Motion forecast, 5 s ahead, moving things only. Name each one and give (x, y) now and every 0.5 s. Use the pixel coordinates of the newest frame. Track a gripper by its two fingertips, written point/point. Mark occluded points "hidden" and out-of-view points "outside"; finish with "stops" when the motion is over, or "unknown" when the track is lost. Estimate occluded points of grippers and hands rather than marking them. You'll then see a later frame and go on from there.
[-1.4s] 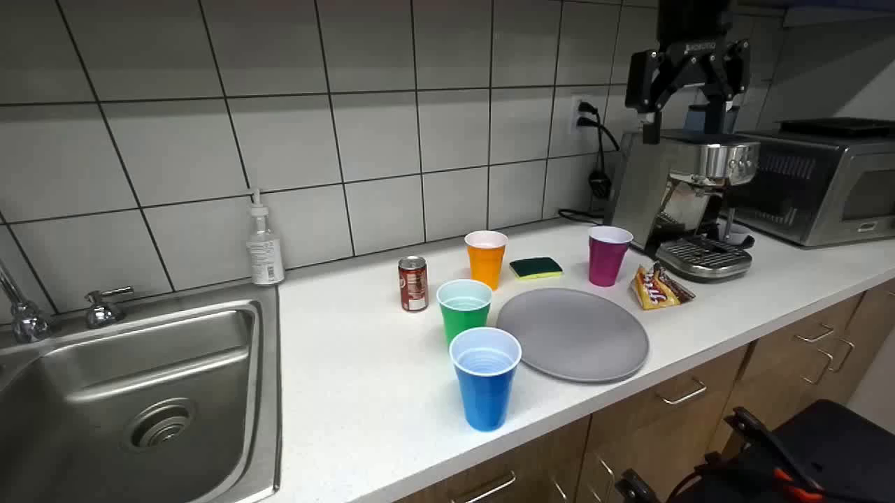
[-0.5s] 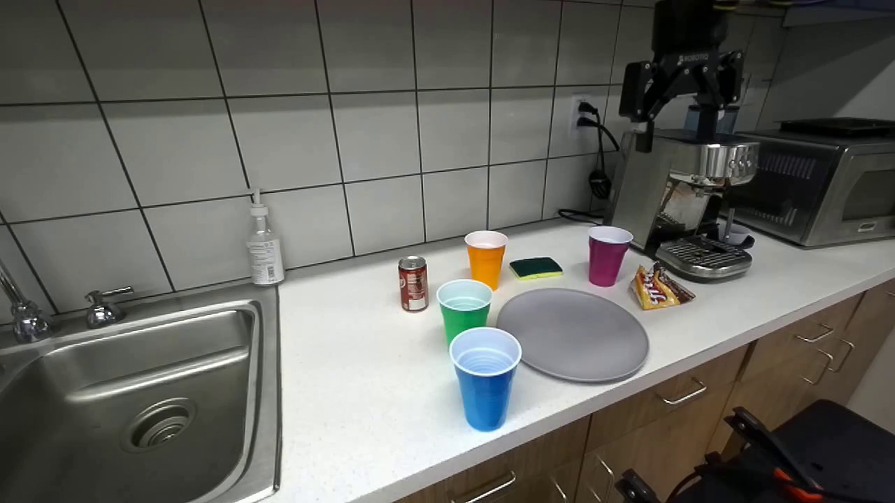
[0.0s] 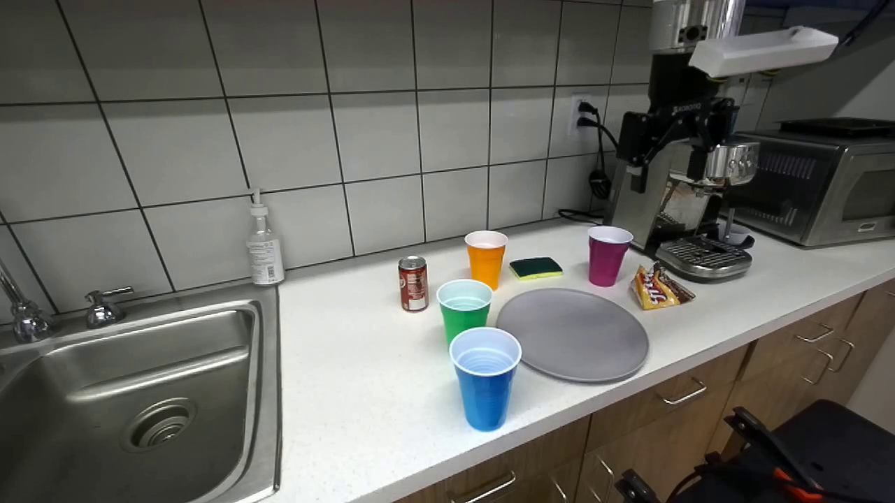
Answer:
gripper: (691, 178)/(642, 191) (698, 204)/(653, 221) (687, 215)/(645, 231) (661, 215)/(624, 229) (631, 223)/(596, 235) (614, 227)/(582, 239) (608, 230)/(578, 242) (612, 235)/(582, 247) (611, 239)/(580, 250) (605, 246)/(584, 252) (596, 251)/(594, 251)

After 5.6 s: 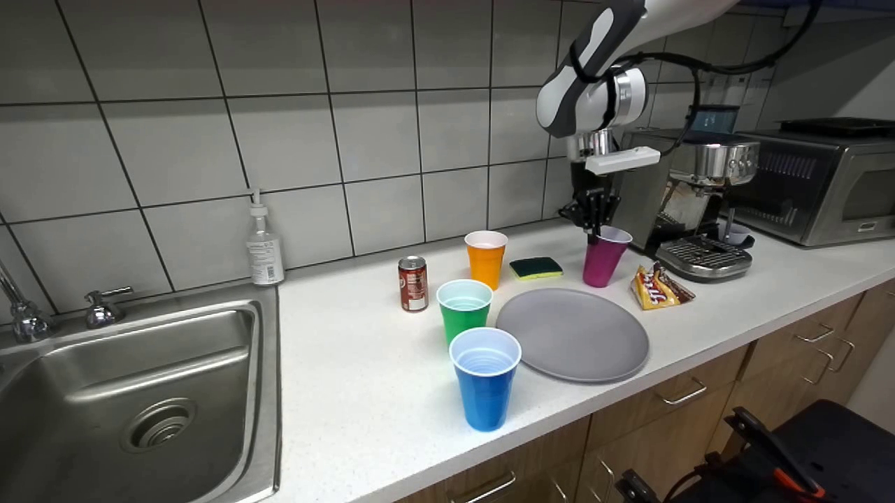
purple plastic cup: (604, 256) (604, 245) (611, 259) (619, 279) (624, 300) (625, 309) stops
gripper: (596, 244)/(595, 245) (597, 233)/(595, 234) (603, 244)/(601, 244) (611, 267)/(609, 267) (618, 286)/(616, 287) (617, 295)/(615, 296) (625, 286)/(605, 298) (627, 262)/(593, 279) (615, 247)/(581, 263) (587, 235)/(549, 246) (563, 232)/(522, 239)

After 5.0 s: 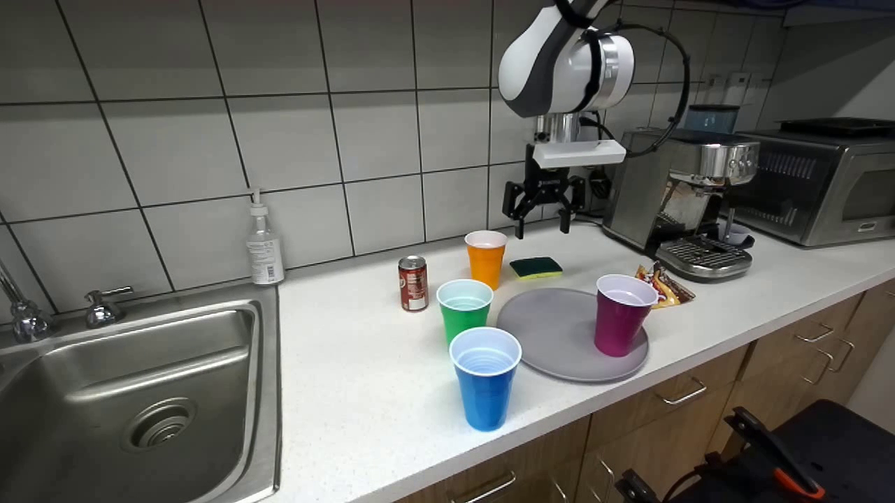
orange plastic cup: (485, 260) (485, 260) (485, 260) (485, 260) (485, 260) (482, 260) (483, 260) (495, 257) (507, 254) (521, 253) (537, 258)
gripper: (563, 232)/(522, 239) (545, 233)/(505, 237) (531, 237)/(490, 239) (526, 242)/(486, 243) (514, 247)/(493, 248) (502, 248)/(500, 248) (501, 248)/(499, 248) (507, 243)/(505, 243) (522, 240)/(520, 240) (545, 240)/(543, 240) (569, 246)/(567, 246)

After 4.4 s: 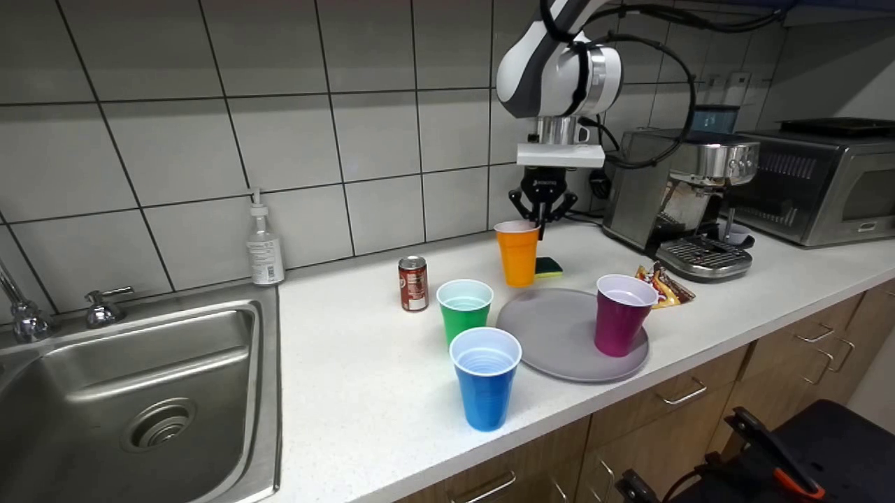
orange plastic cup: (517, 251) (534, 257) (550, 263) (565, 268) (571, 271) (575, 274) (576, 278) stops
gripper: (540, 239)/(538, 239) (565, 244)/(563, 244) (579, 252)/(577, 252) (589, 255)/(587, 255) (594, 257)/(592, 257) (598, 260)/(596, 260) (599, 263)/(597, 263) (600, 267)/(597, 267) (611, 264)/(584, 264) (619, 252)/(573, 252) (621, 247)/(574, 247)

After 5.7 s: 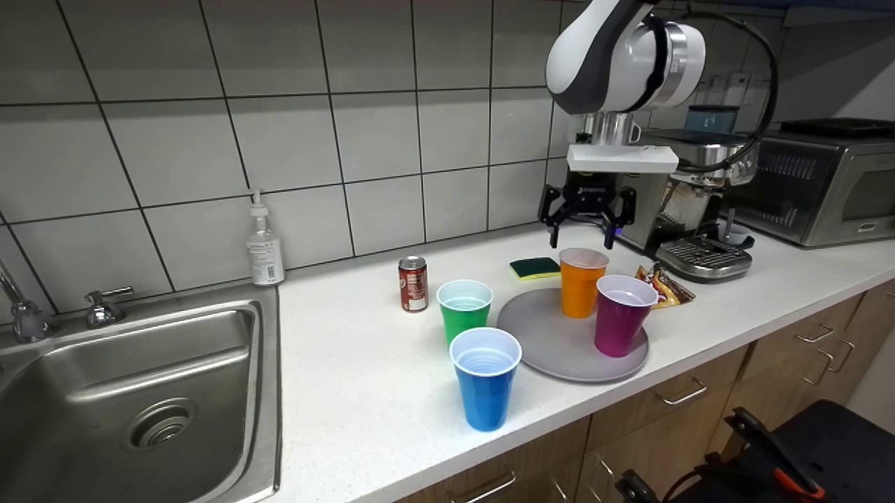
gripper: (606, 247)/(556, 247) (579, 253)/(529, 256) (554, 259)/(505, 267) (538, 259)/(489, 270) (522, 266)/(474, 281) (503, 276)/(455, 295) (493, 285)/(446, 306) (474, 293)/(428, 315) (457, 295)/(411, 316) (450, 299)/(405, 319) (440, 307)/(417, 317)

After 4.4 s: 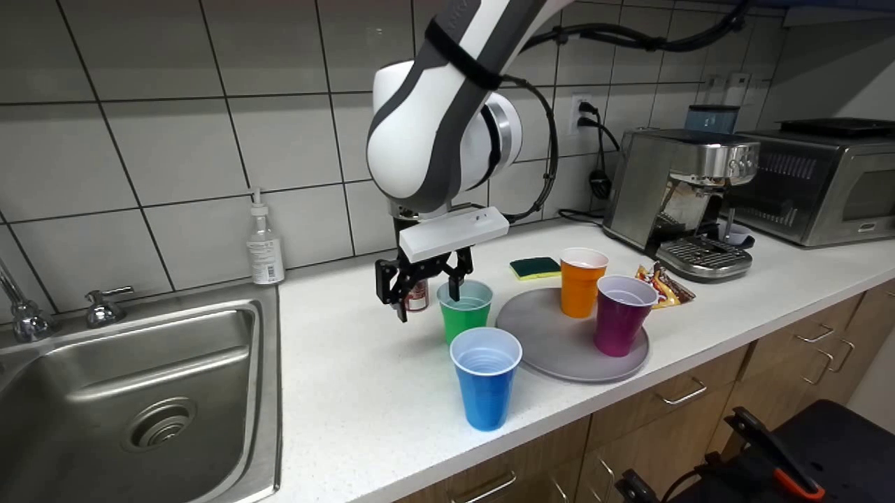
green plastic cup: (466, 314) (461, 314) (456, 313) (458, 312) (468, 299) (481, 289) (494, 281) (505, 278) (516, 277) (522, 280) (524, 282)
gripper: (451, 298)/(405, 319) (442, 306)/(413, 318) (433, 309)/(429, 310) (437, 303)/(434, 305) (447, 289)/(445, 290) (459, 276)/(457, 277) (473, 267)/(470, 268) (484, 264)/(481, 264) (496, 263)/(493, 263) (503, 266)/(500, 267) (505, 269)/(503, 270)

